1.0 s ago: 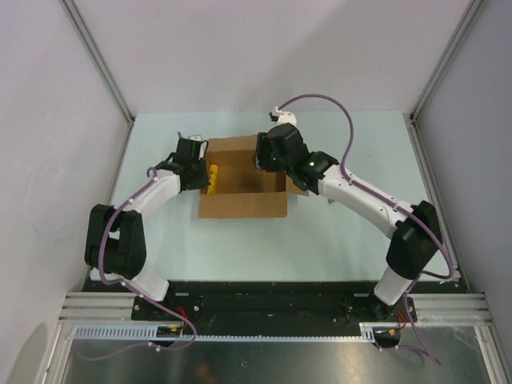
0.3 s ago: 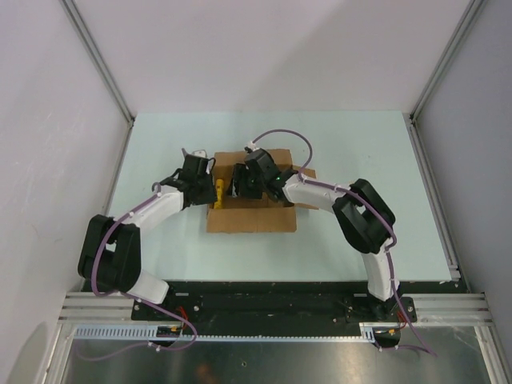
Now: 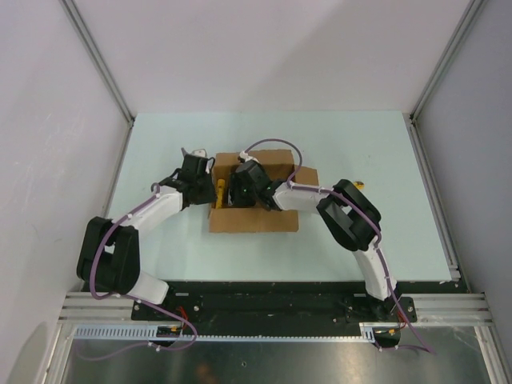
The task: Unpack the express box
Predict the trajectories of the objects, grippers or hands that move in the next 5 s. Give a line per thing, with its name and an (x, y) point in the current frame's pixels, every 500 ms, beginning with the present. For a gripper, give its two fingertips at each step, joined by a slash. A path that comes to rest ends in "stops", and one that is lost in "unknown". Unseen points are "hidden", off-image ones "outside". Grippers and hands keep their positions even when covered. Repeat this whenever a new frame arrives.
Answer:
open cardboard box: (254, 191) (253, 189) (251, 188) (250, 186) (247, 187) (236, 187) (225, 186) stops
yellow tube: (220, 195) (221, 195) (220, 195) (223, 191) (228, 174) (267, 144) (302, 170) (302, 178) (302, 184) stops
robot's left gripper: (209, 198)/(215, 197) (211, 198)/(212, 198) (211, 198)/(212, 198) (209, 198)/(210, 198) (204, 196)/(206, 195) (191, 196)/(195, 195) (177, 197)/(183, 195) (169, 193)/(188, 187) (154, 174)/(181, 164) (125, 179)/(155, 167) (127, 185)/(157, 173)
robot's right gripper: (225, 201)/(235, 201) (217, 191)/(228, 191) (218, 193)/(225, 193) (221, 191)/(223, 191) (226, 170)/(228, 170) (274, 128)/(276, 128) (304, 165)/(306, 166) (302, 178)/(317, 179) (308, 159)/(334, 163) (345, 163)/(374, 176) (374, 169)/(402, 185)

